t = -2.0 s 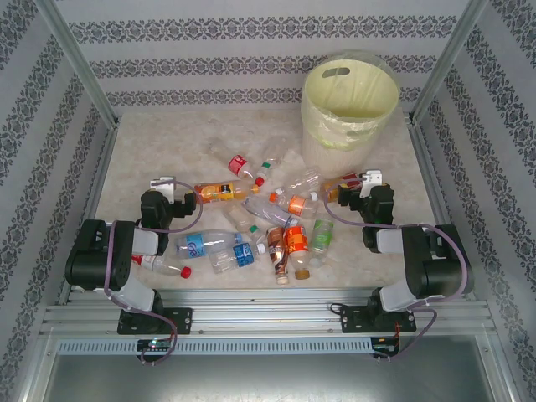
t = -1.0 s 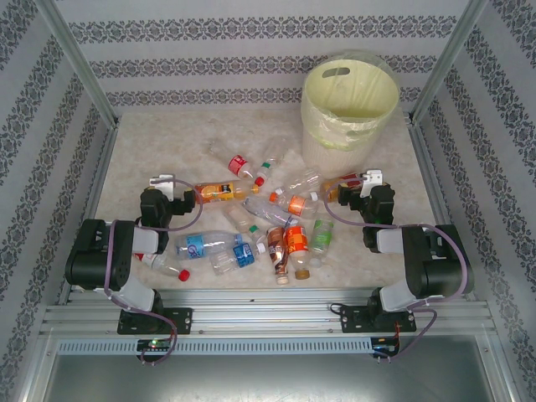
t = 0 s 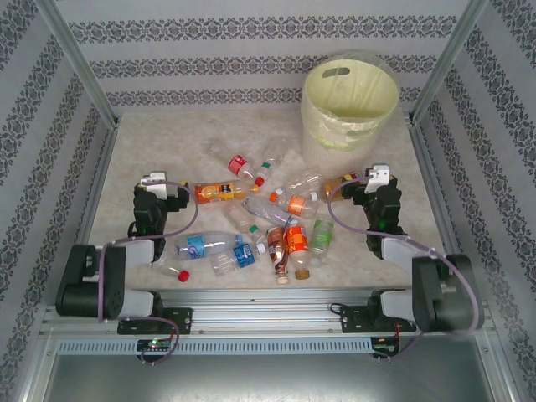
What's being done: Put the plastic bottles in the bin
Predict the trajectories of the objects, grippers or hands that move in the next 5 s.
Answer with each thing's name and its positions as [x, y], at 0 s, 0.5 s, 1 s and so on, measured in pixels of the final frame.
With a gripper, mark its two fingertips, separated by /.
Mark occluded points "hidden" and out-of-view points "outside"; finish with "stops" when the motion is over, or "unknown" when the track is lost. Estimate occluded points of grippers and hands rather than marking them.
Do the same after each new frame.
clear bottle with green label: [321, 238] [321, 238] [321, 238] [321, 238] [321, 238] [320, 238] [320, 238] [322, 237] [327, 235] [338, 216] [346, 183]
robot's left gripper: [151, 182]/[181, 182] [169, 153]/[200, 152] [218, 138]/[246, 146] [235, 147]/[258, 163] [234, 158]/[256, 176] [235, 158]/[257, 178] [235, 159]/[257, 179] stops
robot's right gripper: [349, 175]/[379, 175] [354, 181]/[385, 187] [341, 208]/[371, 215] [326, 222]/[355, 227] [320, 227]/[346, 232] [310, 228]/[335, 233] [309, 229]/[332, 234] [313, 231]/[333, 236] [321, 229]/[338, 233] [334, 211]/[352, 213] [340, 178]/[358, 179]

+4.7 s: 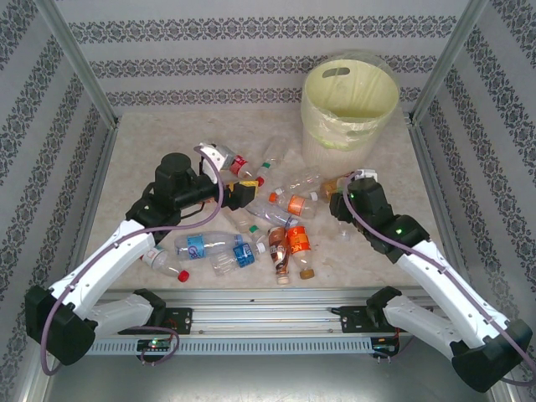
clear bottle with green label: [343, 207] [348, 167] [353, 127] [355, 91] [352, 69] [351, 75] [350, 86] [349, 98] hidden hidden hidden
robot's left gripper: [236, 162]/[257, 183] [242, 160]/[261, 182] [243, 157]/[260, 179] [238, 152]/[258, 172] [236, 151]/[257, 171] [236, 152]/[258, 172] [236, 153]/[258, 173] stops
robot's right gripper: [337, 198]/[355, 199] [343, 163]/[362, 163] [349, 121]/[369, 121] [348, 82]/[367, 82] [345, 56]/[363, 57] [350, 61]/[366, 63] [344, 84]/[358, 85] [343, 94]/[358, 96] [337, 108]/[353, 111] [334, 106]/[355, 110] [337, 96]/[360, 100]

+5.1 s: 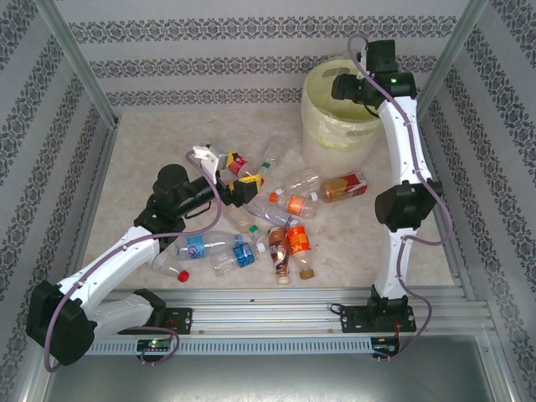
orange-label bottle with gold cap: [300, 248] [300, 248] [300, 248] [300, 248] [300, 248] [300, 248] [301, 248] [302, 248] [304, 248] [306, 249] [311, 249]
robot's left gripper: [238, 155]/[260, 176] [242, 160]/[261, 185] [248, 170]/[263, 199] [253, 178]/[266, 207] [258, 184]/[269, 213] [262, 190]/[273, 218] [265, 193]/[275, 222] stops
robot's right gripper: [339, 90]/[363, 94] [345, 80]/[372, 83] [325, 136]/[352, 134] [318, 191]/[343, 188] [311, 232]/[333, 230] [301, 241]/[322, 240] [292, 243]/[314, 242] [290, 245]/[312, 244] [294, 244]/[316, 243] [298, 244]/[320, 244] [301, 243]/[319, 243]

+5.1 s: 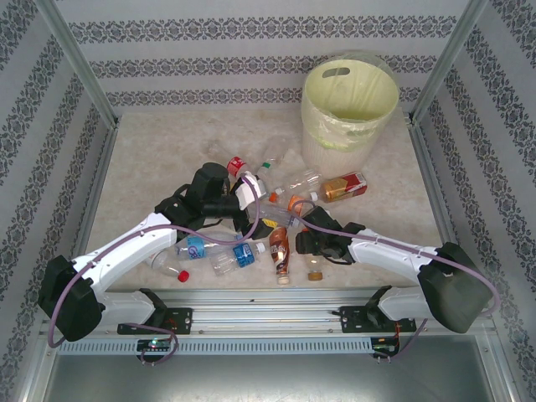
orange-label bottle with gold cap: [312, 249] [320, 243] [336, 208] [346, 153] [350, 100] [354, 77] [351, 84] [347, 94] [344, 101] hidden hidden
robot's left gripper: [266, 193]/[276, 224] [267, 191]/[279, 220] [271, 189]/[283, 216] [267, 184]/[280, 212] [260, 176]/[276, 204] [258, 174]/[275, 202] [258, 177]/[275, 205] [258, 177]/[275, 206] [258, 179]/[275, 207] [258, 179]/[275, 207] [257, 180]/[273, 212]
robot's right gripper: [302, 243]/[319, 243] [310, 237]/[327, 236] [327, 196]/[345, 196] [337, 139]/[358, 139] [342, 84]/[364, 85] [350, 59]/[370, 61] [346, 70]/[364, 72] [341, 90]/[359, 93] [337, 90]/[360, 94] [341, 82]/[365, 86] [333, 91]/[362, 92]

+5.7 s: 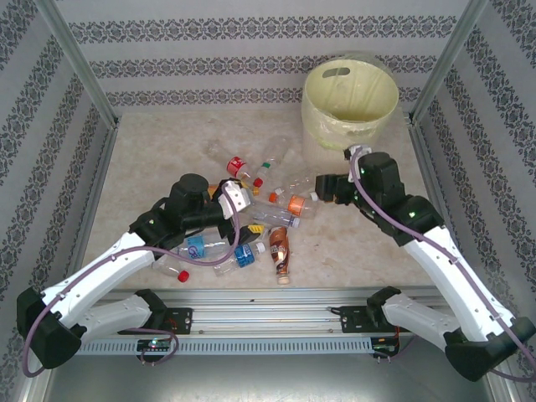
brown bottle with cream cap: [280, 253] [280, 253] [280, 253] [280, 253] [281, 253] [283, 253] [293, 248] [308, 240] [323, 201] [337, 154] [349, 114]
robot's left gripper: [250, 192]/[262, 226] [247, 200]/[257, 233] [248, 205]/[258, 237] [249, 206]/[259, 238] [250, 207]/[259, 239] [252, 208]/[260, 240] [252, 208]/[261, 240] [262, 202]/[273, 233] [275, 185]/[287, 214] [278, 179]/[290, 206] [272, 179]/[285, 207]
robot's right gripper: [320, 179]/[347, 177] [299, 219]/[323, 216] [281, 237]/[302, 235] [272, 244]/[292, 242] [270, 245]/[291, 244] [272, 246]/[290, 245] [275, 244]/[292, 243] [293, 230]/[310, 230] [323, 198]/[341, 199] [336, 145]/[356, 146] [341, 97]/[363, 99]

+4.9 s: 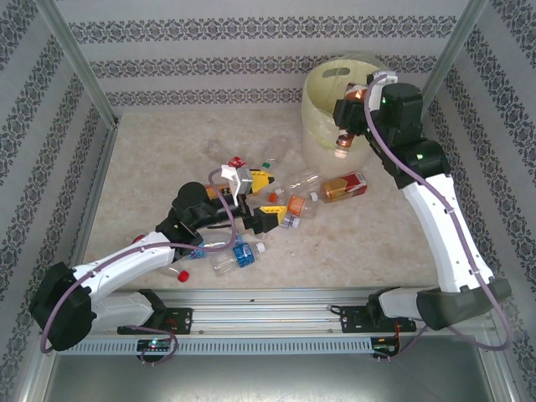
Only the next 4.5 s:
brown bottle with cream cap: [349, 117] [350, 102] [351, 86] hidden hidden hidden hidden hidden hidden hidden
robot's left gripper: [274, 180]/[286, 208] [259, 175]/[276, 201] [250, 168]/[270, 190] [246, 167]/[269, 189] [248, 169]/[271, 191] [249, 169]/[272, 192] [252, 167]/[274, 193] [249, 175]/[269, 205] [252, 181]/[269, 212] [257, 186]/[272, 218]
robot's right gripper: [342, 104]/[363, 106] [342, 77]/[364, 79] [345, 60]/[367, 62] [345, 83]/[364, 86] [338, 96]/[359, 100] [337, 94]/[362, 98] [341, 93]/[368, 96] [327, 149]/[353, 150] [312, 190]/[335, 188] [297, 205]/[316, 201]

